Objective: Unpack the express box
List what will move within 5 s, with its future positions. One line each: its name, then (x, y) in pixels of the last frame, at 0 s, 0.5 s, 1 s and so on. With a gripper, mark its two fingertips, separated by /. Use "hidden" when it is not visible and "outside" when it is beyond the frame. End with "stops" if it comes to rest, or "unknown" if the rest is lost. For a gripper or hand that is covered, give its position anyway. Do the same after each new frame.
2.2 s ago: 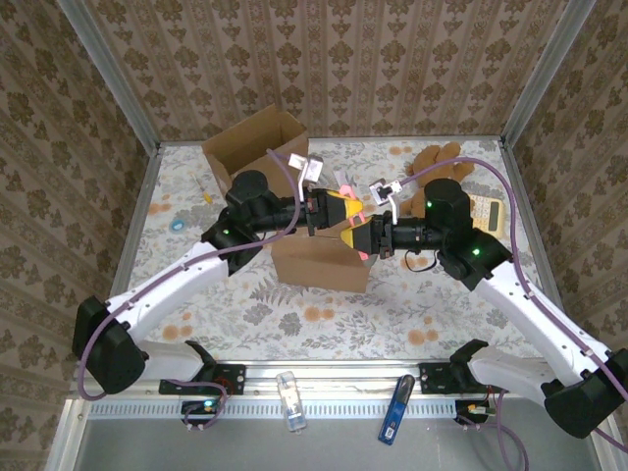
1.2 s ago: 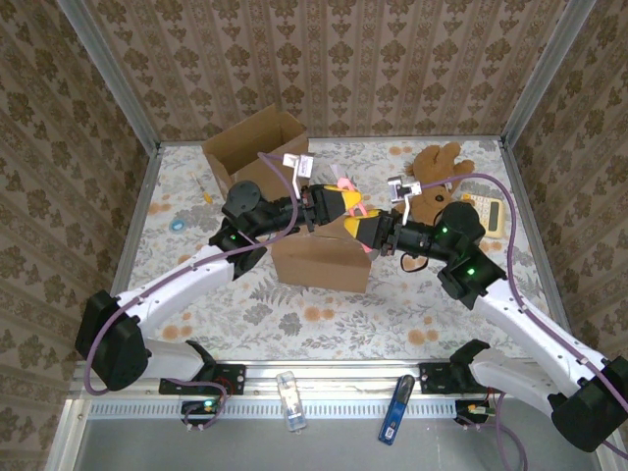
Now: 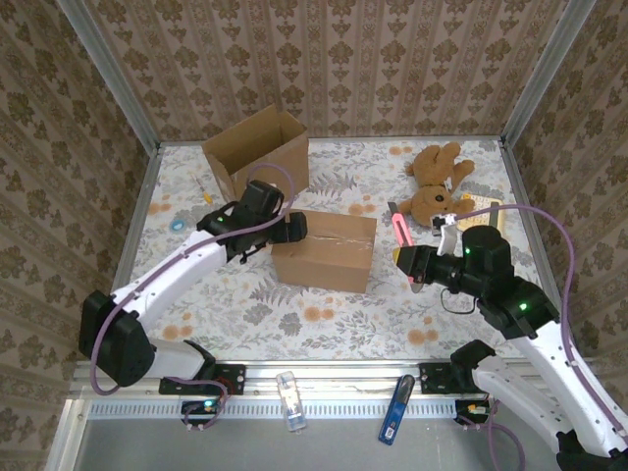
pink utility knife: (404, 247) (402, 254) (401, 257) (399, 257) (399, 269) (396, 267) stops
robot's left gripper: (263, 229)/(298, 226) (271, 222)/(304, 219) (273, 214)/(306, 212) (277, 216)/(310, 216) stops
robot's right gripper: (394, 252)/(398, 252) (392, 261)/(396, 262) (390, 262)/(394, 263) (390, 261)/(393, 262) (390, 272)/(394, 274) (387, 273)/(391, 274) (384, 269)/(388, 271) stops

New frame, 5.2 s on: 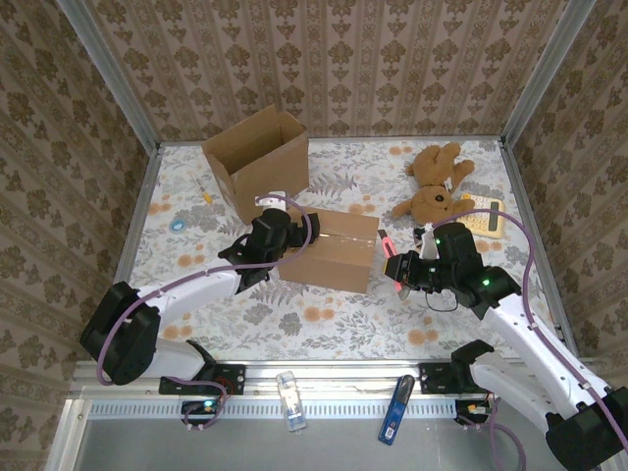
pink utility knife: (392, 265) (392, 265) (391, 266) (390, 267) (386, 274) (382, 277) (378, 287) (385, 286) (389, 278) stops
robot's right gripper: (383, 268)/(387, 270) (382, 270)/(385, 272) (381, 270)/(384, 272) (378, 271)/(381, 273) (373, 279)/(376, 281) (368, 284)/(372, 286) (365, 293)/(368, 295) (380, 288)/(383, 290) stops

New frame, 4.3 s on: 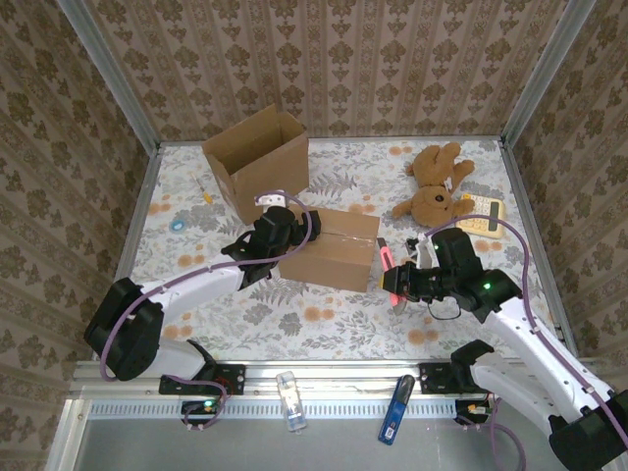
pink utility knife: (391, 276) (389, 277) (388, 278) (387, 278) (385, 280) (383, 284) (382, 289) (381, 294) (410, 289) (395, 285) (381, 280)
robot's left gripper: (277, 222)/(310, 217) (277, 222)/(310, 217) (277, 222)/(310, 217) (277, 222)/(310, 217) (277, 222)/(310, 217) (277, 222)/(310, 217) (278, 222)/(310, 218) (278, 222)/(311, 217) (279, 208)/(314, 210) (283, 165)/(314, 173) (292, 185)/(318, 197)
robot's right gripper: (379, 283)/(383, 285) (379, 285)/(383, 287) (378, 284)/(381, 286) (376, 286)/(380, 288) (375, 288)/(378, 289) (370, 294)/(374, 296) (368, 298)/(372, 300) (368, 304)/(371, 306) (398, 299)/(402, 300) (383, 302)/(389, 303) (371, 284)/(377, 286)

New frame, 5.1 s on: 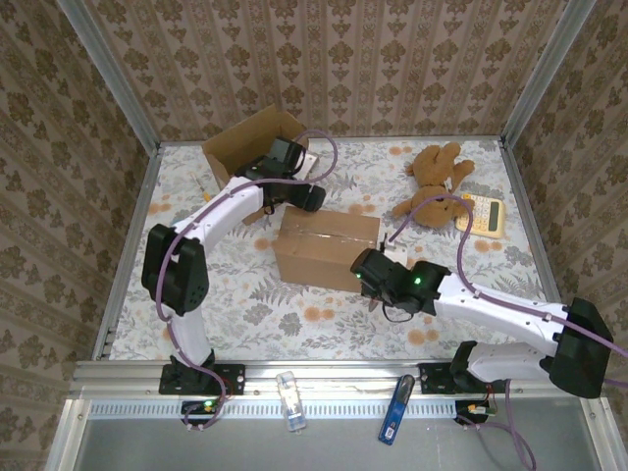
taped cardboard box: (327, 249) (329, 262) (335, 269) (330, 268) (326, 268) (325, 268) (325, 268) (318, 266) stops
pink utility knife: (378, 279) (380, 248) (354, 216) (336, 204) (352, 187) (412, 229) (402, 279) (387, 271) (378, 266) (383, 269) (387, 277)
robot's left gripper: (291, 187)/(317, 199) (272, 209)/(299, 223) (260, 250)/(288, 265) (250, 263)/(282, 277) (247, 258)/(282, 271) (239, 243)/(276, 253) (268, 220)/(303, 229) (272, 224)/(306, 234) (270, 225)/(303, 233) stops
robot's right gripper: (371, 280)/(377, 281) (382, 246)/(387, 248) (346, 221)/(351, 222) (324, 216)/(329, 217) (335, 200)/(340, 200) (402, 236)/(408, 237) (393, 282)/(398, 283) (372, 273)/(377, 274) (368, 270)/(374, 271) (376, 269)/(381, 271) (370, 297)/(374, 299)

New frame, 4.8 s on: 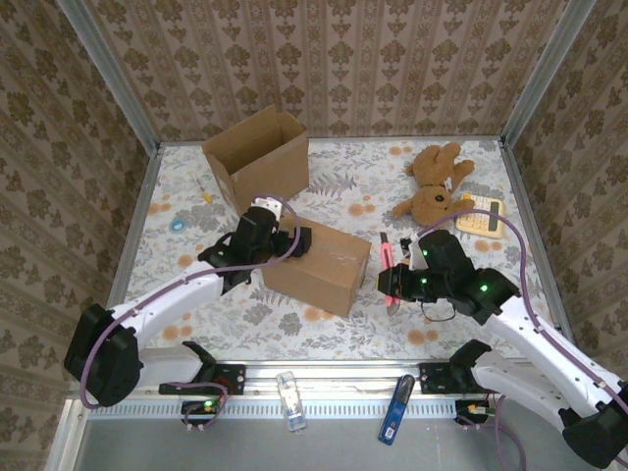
pink utility knife: (389, 275) (386, 281) (383, 288) (380, 294) (378, 295) (378, 295) (374, 298) (370, 301) (368, 306) (365, 314) (362, 321)
robot's right gripper: (376, 284)/(380, 285) (370, 304)/(374, 305) (369, 303)/(373, 305) (369, 303)/(372, 306) (365, 305)/(369, 308) (365, 305)/(368, 308) (361, 308)/(365, 310) (356, 312)/(360, 314) (353, 318)/(357, 320) (351, 328)/(354, 329) (347, 336)/(352, 337)

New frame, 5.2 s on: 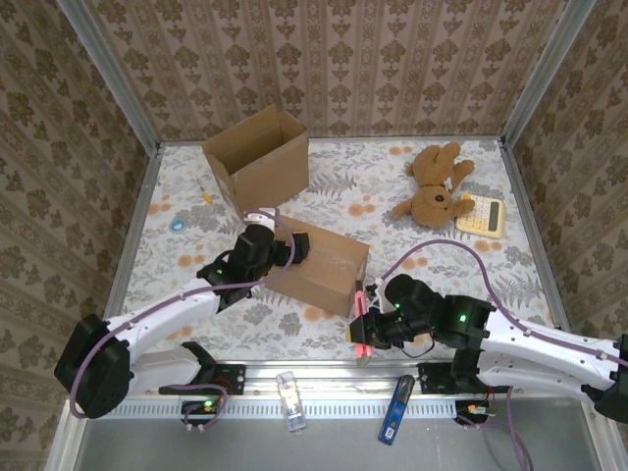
pink utility knife: (361, 324) (392, 309) (396, 301) (400, 293) (404, 285) (399, 281) stops
robot's left gripper: (267, 237)/(301, 239) (267, 237)/(301, 238) (265, 236)/(300, 237) (262, 238)/(297, 239) (261, 235)/(297, 238) (257, 229)/(294, 236) (226, 256)/(258, 261) (268, 290)/(272, 290) (267, 259)/(271, 258) (253, 252)/(272, 249) (252, 249)/(278, 239)
robot's right gripper: (347, 339)/(351, 340) (376, 322)/(380, 323) (393, 293)/(397, 296) (393, 288)/(397, 291) (392, 288)/(396, 291) (388, 283)/(398, 291) (393, 269)/(419, 287) (350, 222)/(377, 228) (316, 238)/(341, 243) (320, 242)/(345, 249) (322, 240)/(348, 248)

